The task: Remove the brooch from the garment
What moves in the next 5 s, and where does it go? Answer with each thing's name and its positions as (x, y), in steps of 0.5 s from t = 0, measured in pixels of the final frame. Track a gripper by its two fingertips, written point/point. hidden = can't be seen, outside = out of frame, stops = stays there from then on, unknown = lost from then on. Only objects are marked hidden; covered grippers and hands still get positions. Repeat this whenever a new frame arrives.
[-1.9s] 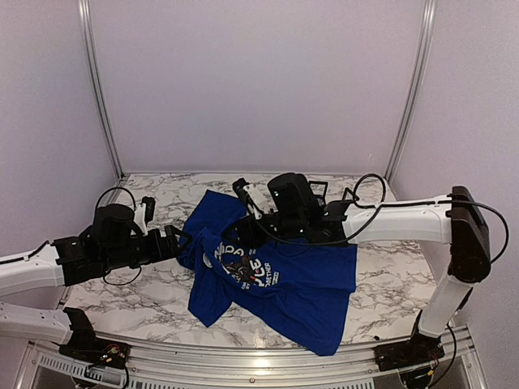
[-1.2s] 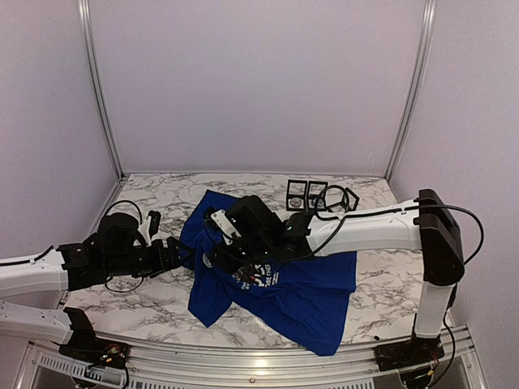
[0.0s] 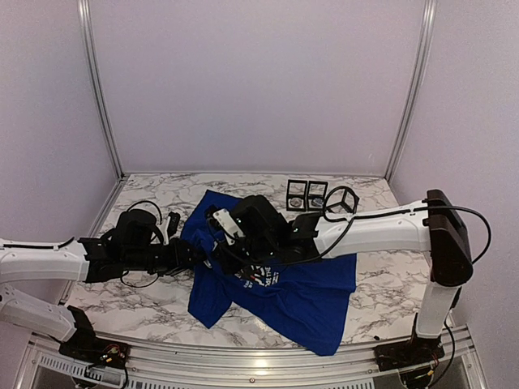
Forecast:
round blue and white brooch: (207, 261) (207, 260) (206, 254) (204, 243) (203, 231) (203, 219) (203, 216) (205, 218) (207, 219) stops
left gripper: (206, 259)/(204, 255) (206, 259)/(205, 257) (205, 252)/(204, 250) (204, 242)/(202, 239) (202, 231)/(201, 229) (201, 221)/(200, 219) (200, 218)/(200, 216) (202, 219)/(201, 218) (205, 221)/(204, 219) stops
right gripper: (214, 259)/(212, 254) (220, 259)/(219, 253) (222, 257)/(221, 251) (220, 247)/(219, 243) (216, 234)/(214, 231) (209, 220)/(208, 218) (209, 220)/(208, 218) (210, 221)/(210, 219) stops

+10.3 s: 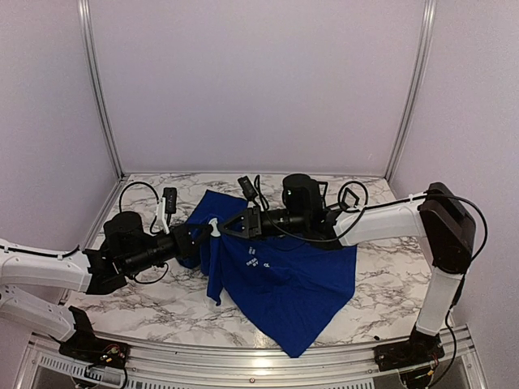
round blue and white brooch: (214, 228) (215, 230) (216, 233) (209, 244) (201, 256) (194, 271) (190, 281) (192, 278) (193, 278) (194, 279) (205, 256)
left gripper: (212, 229)/(212, 227) (213, 231)/(212, 229) (214, 233)/(213, 232) (208, 244)/(207, 241) (201, 255)/(200, 252) (194, 269)/(193, 267) (190, 278)/(189, 276) (192, 276)/(191, 273) (193, 276)/(192, 273) (193, 276)/(192, 274) (203, 253)/(202, 251)
right gripper: (218, 229)/(218, 226) (219, 232)/(219, 229) (220, 234)/(220, 232) (220, 241)/(220, 238) (220, 247)/(219, 245) (214, 253)/(213, 250) (206, 261)/(205, 258) (204, 268)/(203, 266) (207, 263)/(206, 260) (211, 255)/(210, 253) (221, 241)/(220, 239)

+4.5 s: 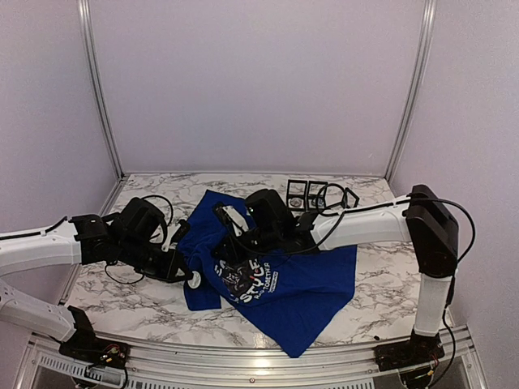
round blue and white brooch: (194, 280) (206, 254) (218, 228) (229, 204) (234, 186) (235, 181) stops
left gripper: (193, 276)/(192, 274) (204, 252)/(203, 249) (214, 227)/(214, 225) (224, 203)/(223, 202) (229, 186)/(229, 185) (230, 180)/(230, 179) stops
right gripper: (212, 254)/(211, 252) (222, 240)/(221, 238) (232, 226)/(232, 224) (241, 207)/(241, 205) (242, 193)/(242, 192) (239, 189)/(239, 187) (237, 184)/(237, 183) stops

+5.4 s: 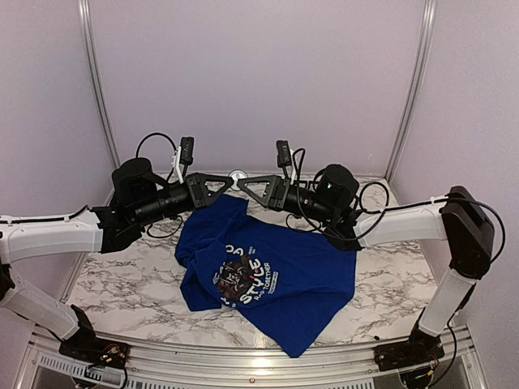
round blue and white brooch: (238, 180) (238, 179) (238, 177) (239, 175) (240, 176) (241, 178) (242, 181) (243, 184) (244, 189) (242, 184) (236, 173)
left gripper: (234, 181)/(233, 180) (234, 180)/(233, 179) (234, 178)/(233, 177) (235, 176)/(234, 175) (236, 177)/(235, 176) (237, 180)/(236, 179) (238, 183)/(237, 181) (239, 186)/(238, 185) (239, 191)/(238, 190) (237, 185)/(236, 184) (231, 174)/(230, 173)
right gripper: (238, 183)/(238, 182) (238, 182)/(238, 180) (238, 180)/(238, 178) (239, 177)/(239, 175) (240, 177)/(240, 175) (240, 178)/(240, 176) (241, 179)/(241, 178) (246, 175)/(246, 173) (253, 167)/(254, 164) (263, 166)/(265, 163) (266, 161)/(269, 157)

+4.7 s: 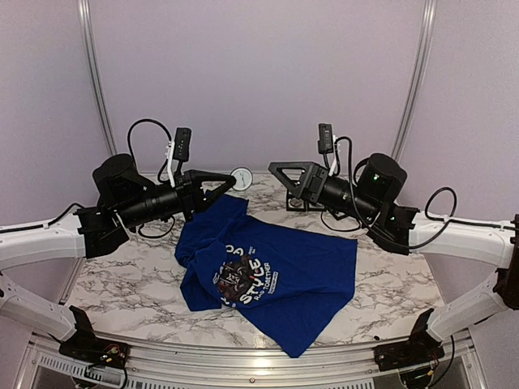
round blue and white brooch: (241, 179) (231, 167) (232, 169) (230, 173) (226, 173) (226, 174) (226, 173) (233, 172) (252, 173) (289, 187) (316, 194)
left gripper: (236, 180)/(235, 178) (226, 169)/(226, 168) (229, 173)/(227, 171) (226, 177)/(228, 179) (224, 177)/(226, 178) (224, 178)/(225, 180) (222, 176)/(227, 185) (212, 166)/(226, 188) (187, 147)/(222, 181) (165, 156)/(214, 176) (163, 154)/(200, 165)
right gripper: (268, 168)/(271, 165) (264, 154)/(267, 151) (243, 154)/(245, 151) (236, 165)/(239, 162) (232, 169)/(233, 167) (232, 172)/(232, 169) (232, 171)/(232, 168) (239, 170)/(239, 168) (258, 172)/(258, 169) (295, 187)/(295, 184) (322, 194)/(322, 191)

